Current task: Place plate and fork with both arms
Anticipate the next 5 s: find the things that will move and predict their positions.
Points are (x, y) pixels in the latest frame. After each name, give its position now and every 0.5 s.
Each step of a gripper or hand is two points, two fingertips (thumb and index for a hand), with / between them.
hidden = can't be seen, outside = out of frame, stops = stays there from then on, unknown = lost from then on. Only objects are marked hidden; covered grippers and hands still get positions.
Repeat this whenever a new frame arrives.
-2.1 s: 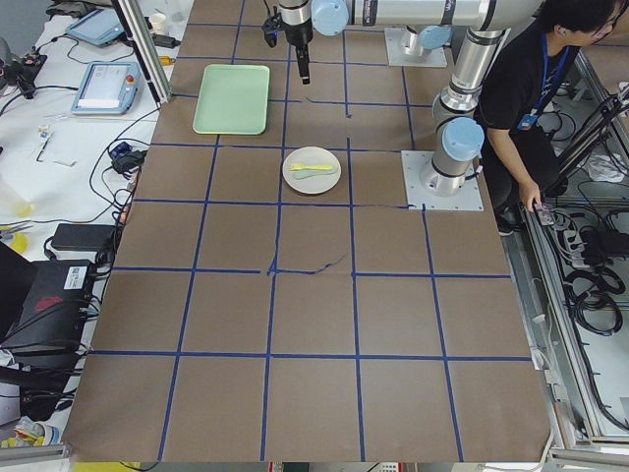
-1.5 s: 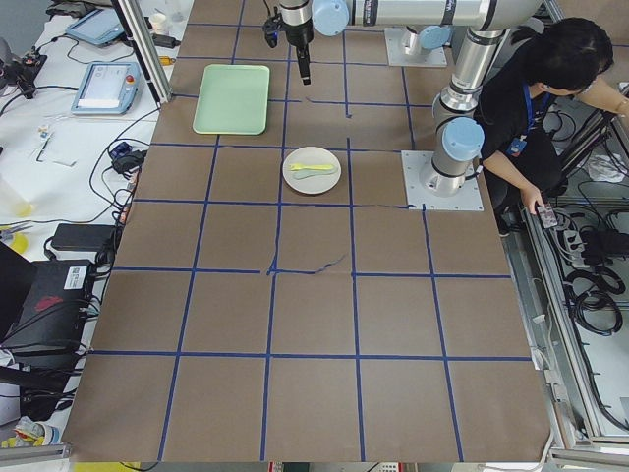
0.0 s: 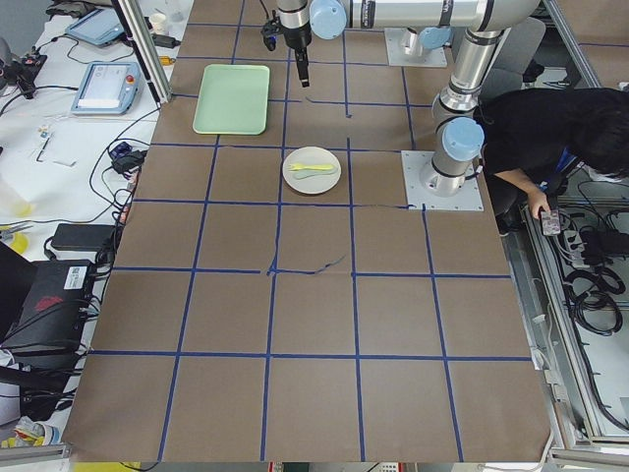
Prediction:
white round plate: (312, 170) (312, 170) (312, 170) (312, 170) (312, 170) (310, 170) (307, 168) (279, 139) (255, 113) (235, 92) (235, 91)
yellow plastic fork: (312, 167) (312, 167) (312, 167) (312, 167) (312, 167) (311, 167) (308, 166) (280, 137) hidden hidden hidden
pale green spoon: (313, 174) (313, 174) (313, 174) (313, 174) (313, 174) (313, 174) (310, 172) (282, 142) hidden hidden hidden
smartphone: (550, 222) (542, 217) (535, 207) (544, 153) (552, 121) (555, 122) (548, 128) (553, 124) (552, 131) (546, 146) (543, 151)
hand on the left: (548, 211)/(538, 219) (541, 205)/(530, 213) (534, 196)/(525, 204) (541, 151)/(543, 160) (547, 123)/(554, 132) (547, 119)/(554, 130) (542, 120)/(547, 135) (533, 145)/(531, 154) (529, 161)/(525, 169) (531, 170)/(526, 180) (531, 169)/(526, 180)
hand on the right: outside outside (542, 166)/(544, 173) (545, 134)/(549, 140) (548, 115)/(555, 120) (548, 114)/(557, 118) (543, 117)/(552, 123) (542, 120)/(551, 126) (539, 127)/(548, 133) (536, 136)/(545, 143) (534, 140)/(543, 147)
robot's left gripper: (306, 86)/(303, 67) (304, 88)/(302, 69) (298, 129)/(296, 108) (307, 183)/(305, 160) (317, 198)/(314, 179) (319, 198)/(318, 188) (312, 194)/(312, 193) (289, 172)/(289, 171) (255, 124)/(254, 123) (238, 111)/(238, 110) (239, 109)/(239, 108)

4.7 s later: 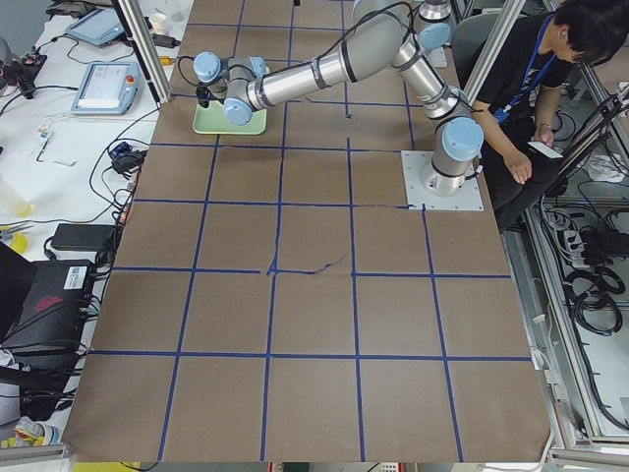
smartphone: (544, 149) (542, 152) (540, 154) (537, 156) (534, 157) stops
hand on the right: (536, 139)/(544, 146) (534, 141)/(542, 148) (532, 143)/(539, 150) (529, 146)/(536, 152) (526, 147)/(534, 154) stops
robot's left gripper: (239, 111)/(239, 110) (236, 108)/(236, 106) (230, 111)/(231, 93) (236, 125)/(239, 102) (247, 130)/(251, 108) (253, 134)/(256, 112) stops
robot's right gripper: (296, 5)/outside (294, 6)/outside (271, 14)/(271, 1) (244, 44)/(246, 36) (234, 73)/(235, 68) (236, 87)/(237, 82) (238, 91)/(239, 86) (239, 92)/(240, 87) (238, 89)/(238, 86) (229, 71)/(230, 68) (234, 63)/(234, 61)

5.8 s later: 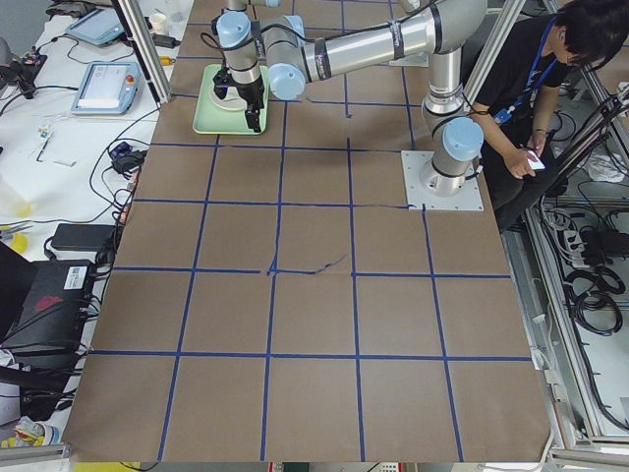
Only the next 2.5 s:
robot's left gripper: (258, 132)/(261, 109) (258, 124)/(261, 103) (265, 109)/(265, 89) (279, 94)/(278, 75) (294, 86)/(293, 67) (297, 85)/(296, 66)
robot's right gripper: (238, 70)/(240, 64) (254, 36)/(256, 23) (282, 4)/outside outside stops

